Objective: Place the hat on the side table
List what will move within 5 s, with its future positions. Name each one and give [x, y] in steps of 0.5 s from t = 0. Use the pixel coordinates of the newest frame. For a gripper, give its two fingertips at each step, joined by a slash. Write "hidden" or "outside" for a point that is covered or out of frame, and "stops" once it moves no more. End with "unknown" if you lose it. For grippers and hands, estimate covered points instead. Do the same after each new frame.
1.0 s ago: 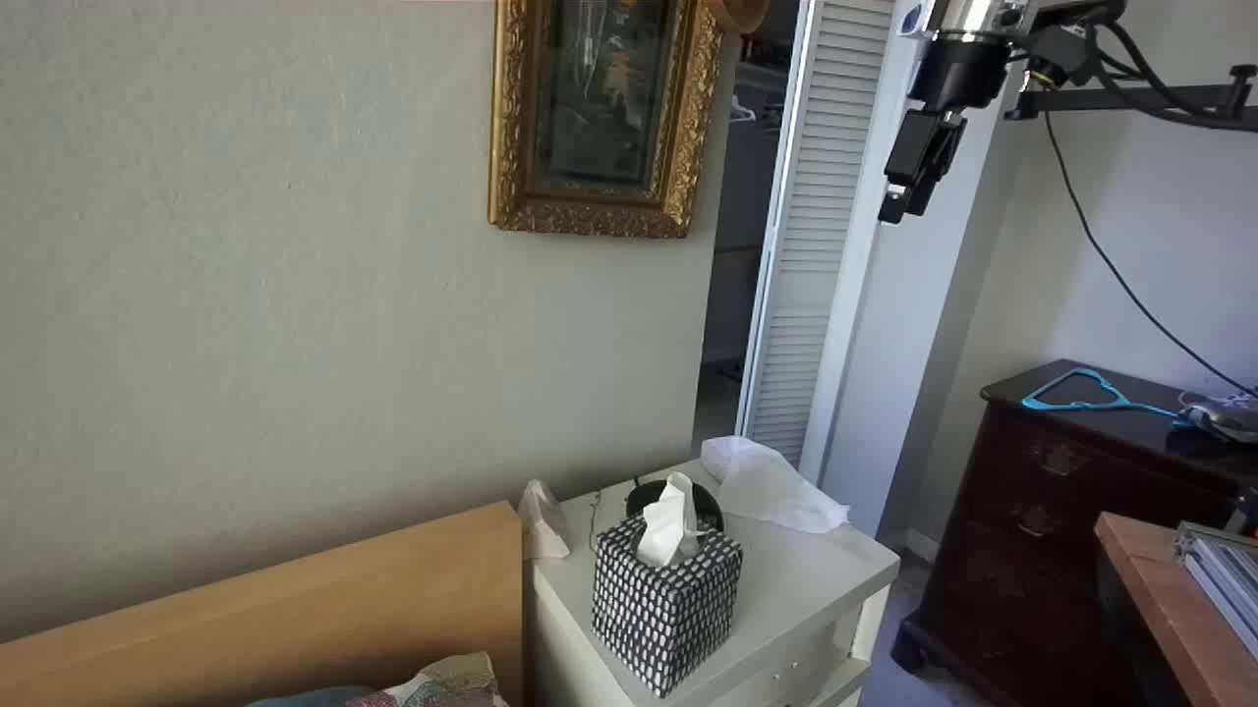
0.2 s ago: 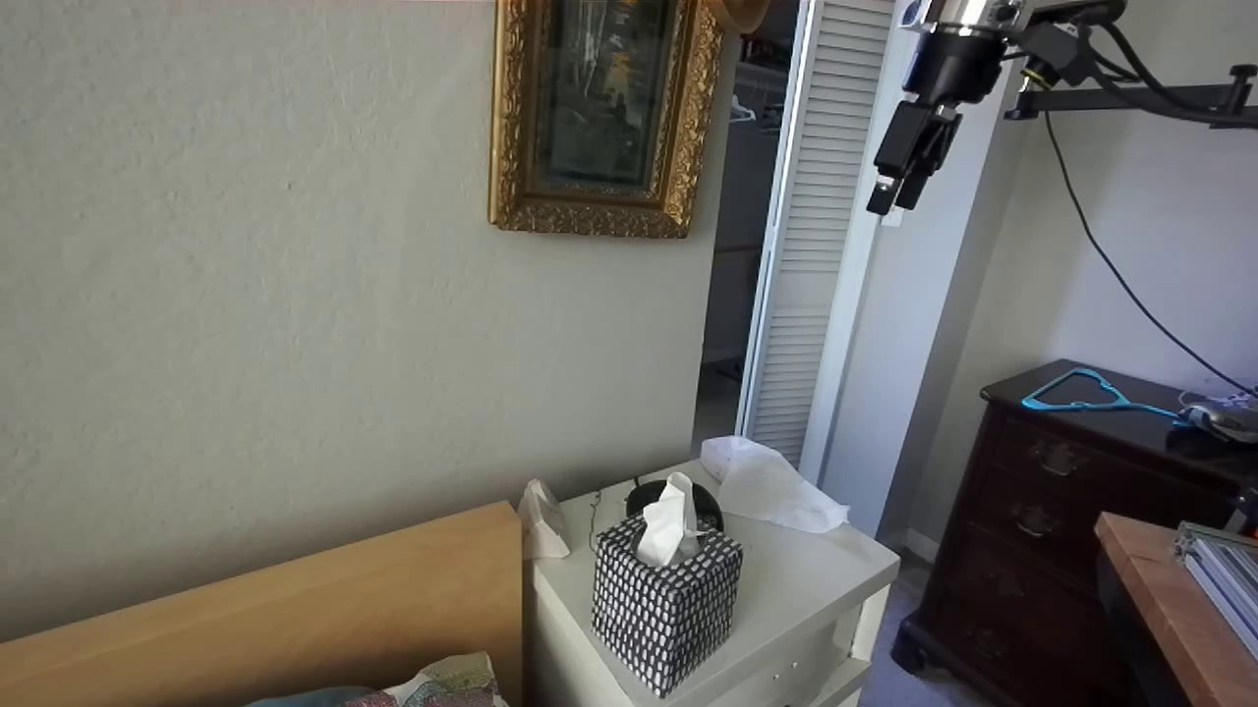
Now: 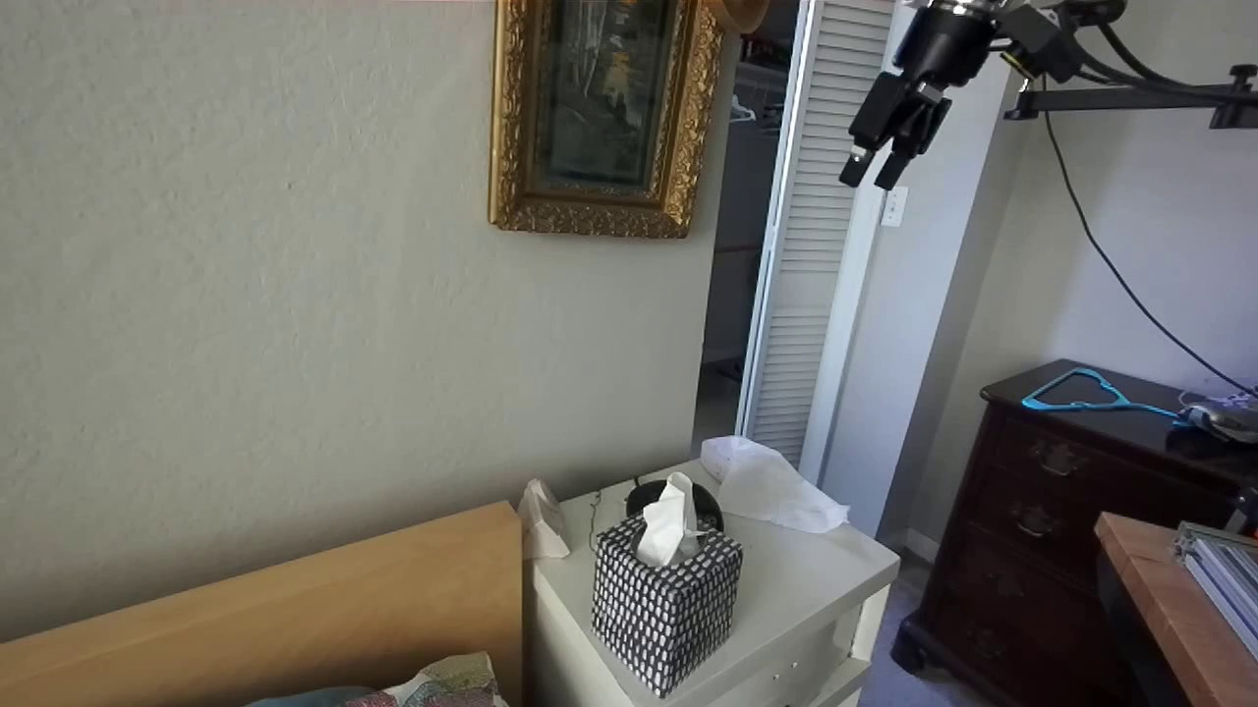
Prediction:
tan straw hat: [739, 12] [739, 12] [739, 12] [739, 12] [739, 12] [739, 12] [739, 12] [745, 12] hidden hidden [837, 41]
gripper: [881, 188]/[849, 185] [842, 98]/[803, 75] outside outside outside outside outside outside outside outside outside

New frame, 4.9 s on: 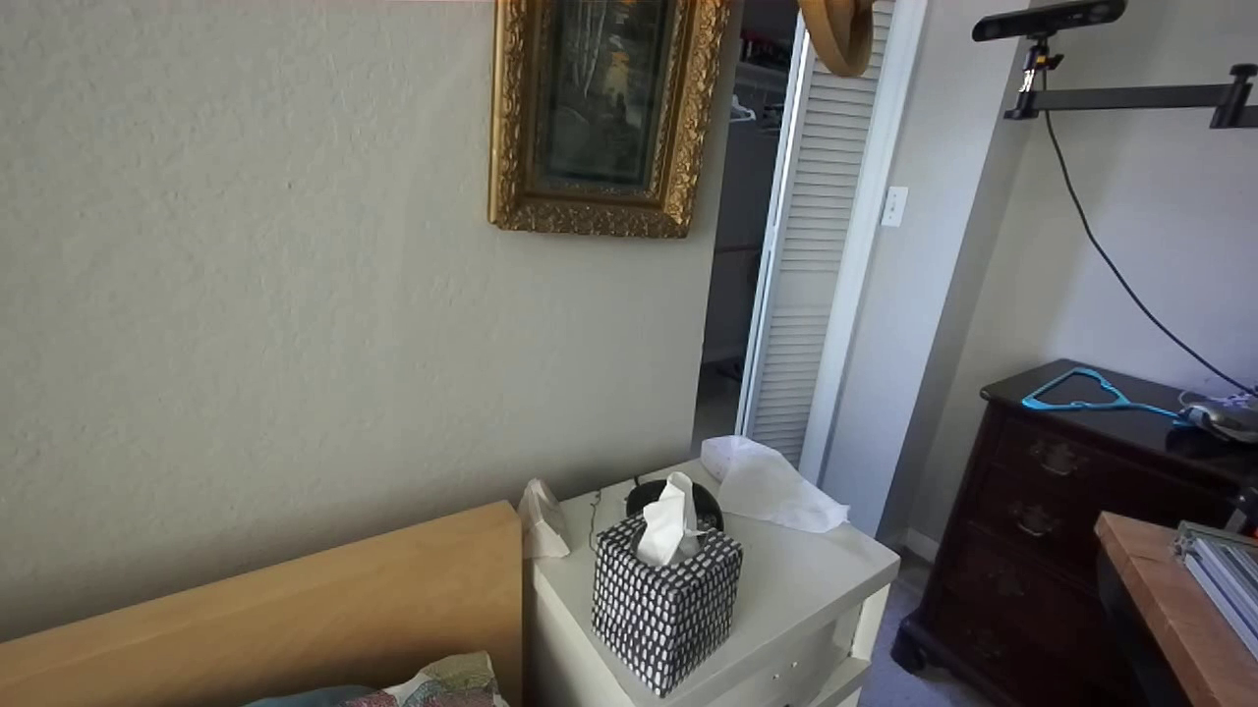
tan straw hat: [837, 29] [835, 113] [830, 205] [809, 331] [809, 414] [797, 449] [779, 470] [760, 491] [752, 504] stops
gripper: outside outside [850, 127]/[847, 126] [813, 259]/[810, 259] [805, 348]/[802, 349] [786, 376]/[783, 378] [760, 400]/[757, 402] [751, 421]/[749, 423] [747, 414]/[732, 425] [732, 333]/[693, 348] [774, 234]/[747, 227]

